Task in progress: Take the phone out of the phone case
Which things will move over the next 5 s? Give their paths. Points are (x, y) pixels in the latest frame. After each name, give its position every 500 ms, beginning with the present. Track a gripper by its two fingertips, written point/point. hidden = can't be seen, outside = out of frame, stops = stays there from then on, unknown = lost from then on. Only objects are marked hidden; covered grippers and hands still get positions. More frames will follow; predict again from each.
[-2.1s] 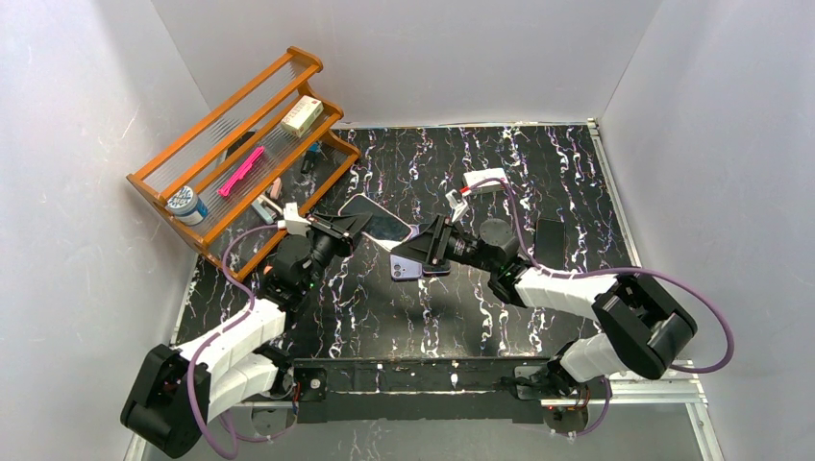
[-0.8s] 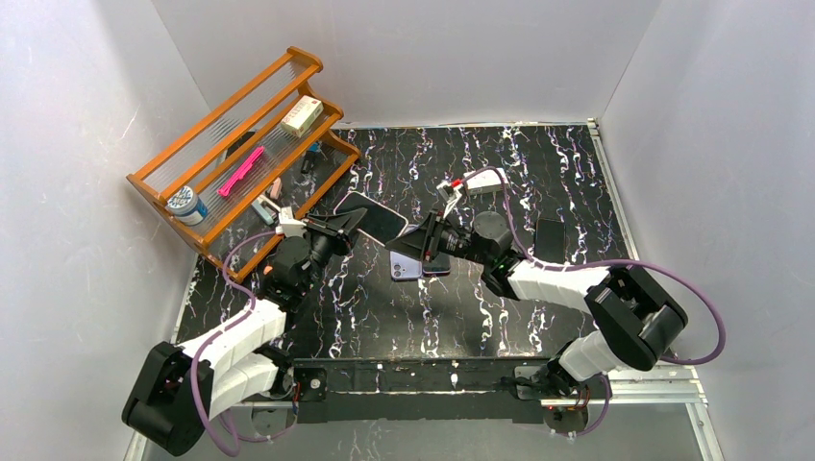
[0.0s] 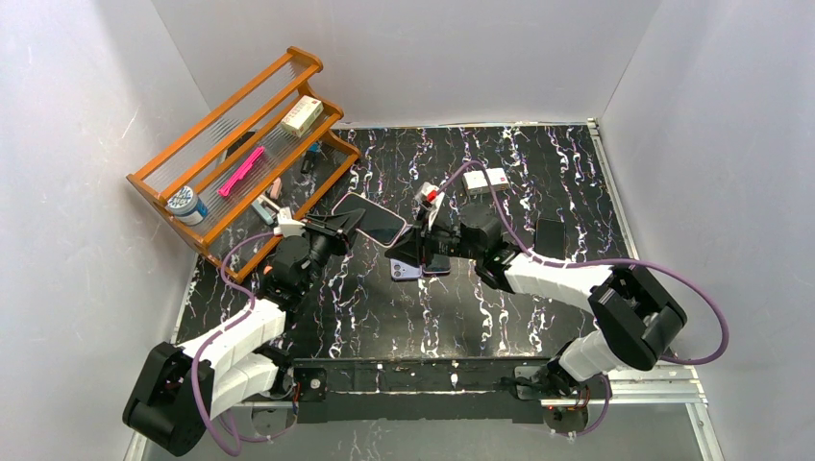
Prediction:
black smartphone: (369, 219) (376, 220) (380, 220) (382, 227) (383, 231) (386, 231) (388, 229) (390, 228) (395, 228) stops
cream phone case: (369, 219) (376, 220) (380, 220) (382, 227) (383, 231) (386, 231) (388, 229) (390, 228) (395, 228) stops
robot's left gripper: (365, 212)/(364, 210) (371, 211)/(371, 209) (384, 205)/(385, 205) (387, 219)/(388, 219) (388, 222)/(389, 222) (391, 220)/(392, 221) (395, 221)/(395, 222) (400, 217)/(401, 218) stops
robot's right gripper: (385, 251)/(387, 246) (399, 248)/(402, 244) (405, 269)/(412, 251) (399, 272)/(402, 252) (397, 273)/(397, 259) (396, 273)/(395, 267) (397, 273)/(396, 268) (397, 269)/(396, 264) (397, 244)/(397, 243) (402, 272)/(402, 249) (402, 273)/(400, 261)

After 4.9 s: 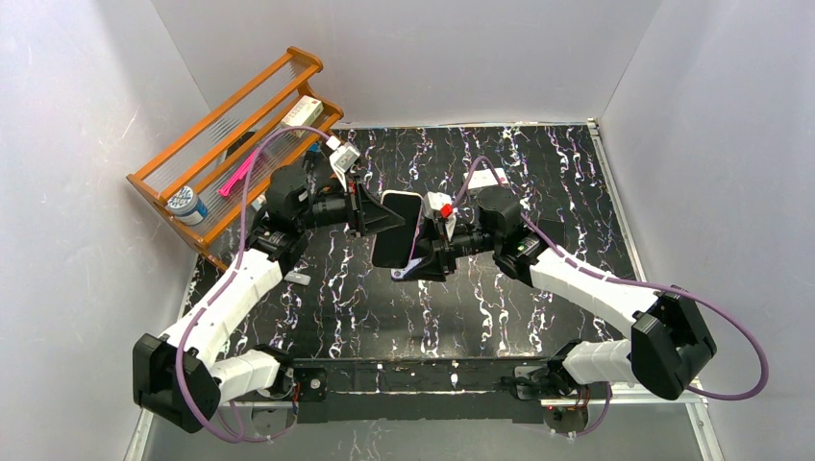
black smartphone: (397, 229) (397, 230) (400, 229) (397, 218) (384, 217) (382, 216) (384, 213) (386, 212) (391, 211) (400, 211) (420, 194)
cream phone case: (397, 229) (397, 230) (400, 229) (397, 218) (384, 217) (382, 216) (384, 213) (386, 212) (391, 211) (400, 211) (420, 194)
robot's left gripper: (404, 217)/(405, 219) (405, 218)/(406, 220) (409, 218)/(410, 218) (406, 205)/(407, 205) (384, 200)/(385, 200) (382, 200)/(383, 199) (384, 198)/(385, 197) (386, 196)/(386, 195) (394, 200)/(395, 199) (405, 200)/(406, 200) (402, 220)/(411, 222)
robot's right gripper: (402, 276)/(400, 260) (401, 272)/(400, 265) (403, 270)/(402, 264) (402, 249)/(403, 245) (414, 252)/(424, 234) (407, 256)/(411, 247) (404, 253)/(404, 248) (405, 249)/(404, 245) (403, 243)/(402, 239) (400, 232)/(400, 230) (416, 215)/(416, 215)

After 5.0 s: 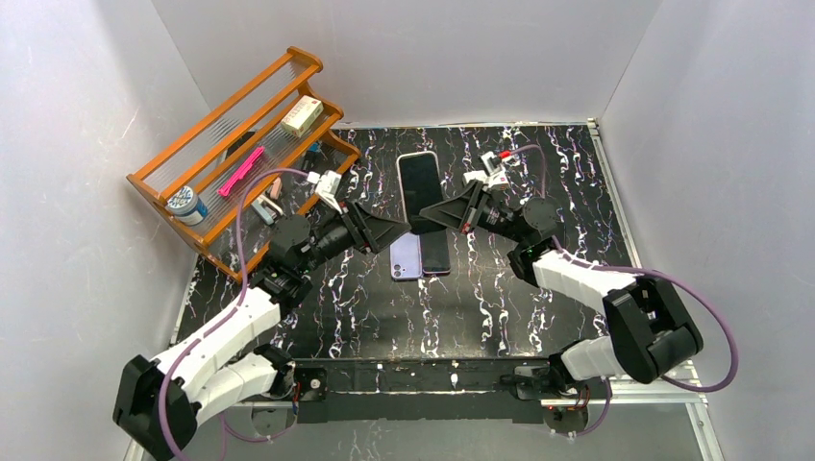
black smartphone: (422, 192) (426, 189) (428, 188) (428, 195) (427, 212) (455, 214) (462, 224) (463, 236) (463, 248) stops
cream phone case: (422, 192) (426, 189) (428, 188) (427, 194) (419, 192) (395, 214) (385, 230) (380, 243) (374, 256) stops
robot's left gripper: (399, 221)/(409, 223) (396, 232)/(409, 234) (405, 229)/(416, 231) (413, 216)/(419, 216) (415, 208)/(416, 208) (385, 227)/(386, 227) (361, 261)/(363, 261) (362, 268)/(364, 268) (365, 268)/(366, 267) (367, 267)/(370, 266) (359, 263)/(370, 260)
robot's right gripper: (419, 211)/(419, 211) (425, 205)/(425, 205) (425, 206)/(425, 206) (425, 213)/(425, 213) (425, 228)/(425, 228) (453, 227)/(454, 228) (473, 241)/(474, 242) (468, 256)/(469, 256) (462, 258)/(462, 258) (457, 256)/(462, 260) (454, 254)/(466, 259)

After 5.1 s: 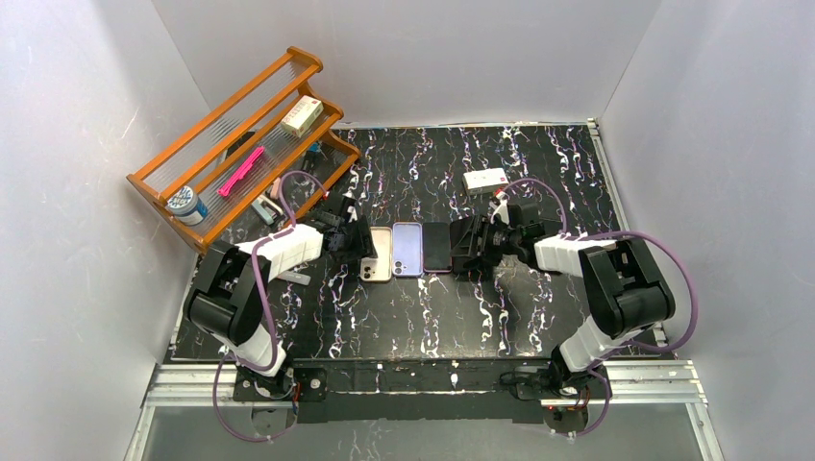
phone in black case: (549, 246) (549, 246) (549, 246) (549, 246) (549, 246) (549, 246) (548, 244) (539, 239) (513, 236) (483, 225) (441, 244)
robot's left gripper: (356, 260)/(373, 255) (344, 257)/(375, 249) (330, 234)/(366, 228) (314, 222)/(352, 220) (300, 222)/(339, 219) (298, 226)/(337, 222) (299, 226)/(338, 223) (306, 227)/(344, 224) (341, 233)/(372, 227) (374, 233)/(402, 225) (393, 233)/(420, 225)
robot's right gripper: (451, 253)/(466, 259) (458, 248)/(480, 254) (458, 248)/(481, 253) (468, 251)/(497, 254) (541, 228)/(573, 243) (535, 236)/(565, 250) (529, 241)/(561, 251) (527, 241)/(554, 249) (500, 238)/(523, 248) (470, 225)/(491, 228) (428, 251)/(450, 244)

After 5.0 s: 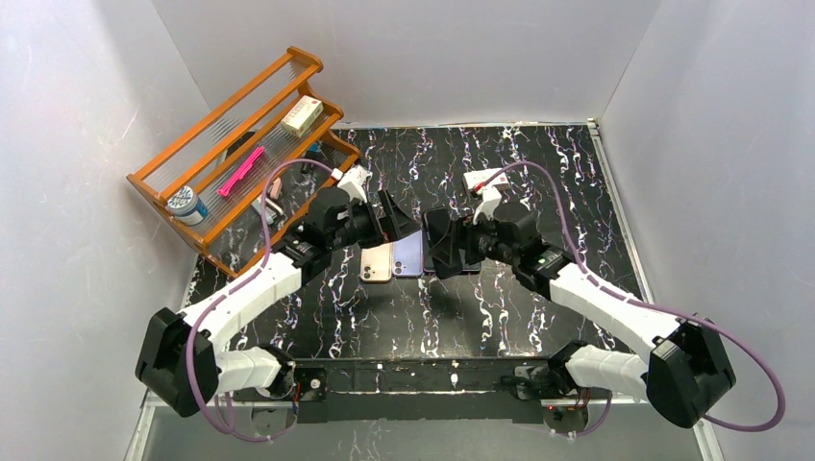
phone in black case: (442, 243) (421, 250) (410, 246) (394, 238) (387, 230) (386, 223) stops
robot's left gripper: (393, 233)/(419, 225) (401, 238)/(422, 230) (409, 236)/(411, 235) (385, 227)/(387, 226) (378, 217)/(379, 216) (378, 209)/(378, 208) (379, 209)/(378, 208) (379, 209)/(378, 207) (383, 213)/(382, 211) stops
robot's right gripper: (430, 249)/(452, 243) (406, 258)/(428, 247) (401, 257)/(422, 244) (405, 242)/(427, 234) (406, 249)/(419, 248) (404, 245)/(407, 245) (405, 245)/(406, 244) (401, 247)/(402, 243) (404, 257)/(408, 248) (406, 247)/(410, 240) (408, 244)/(409, 241)

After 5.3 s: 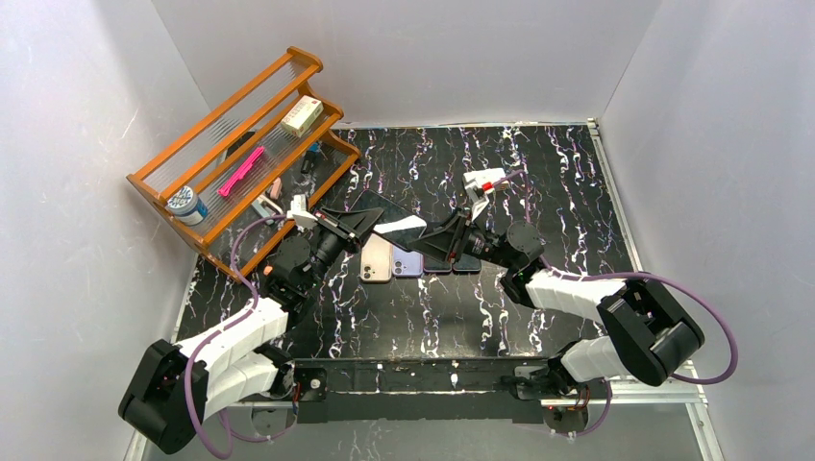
robot's right gripper: (407, 244)/(408, 240) (405, 248)/(406, 242) (404, 248)/(405, 244) (402, 247)/(403, 242) (399, 245)/(400, 244) (408, 249)/(410, 243) (420, 262)/(424, 240) (410, 271)/(407, 247) (404, 266)/(403, 259) (403, 267)/(401, 261) (405, 273)/(401, 255)

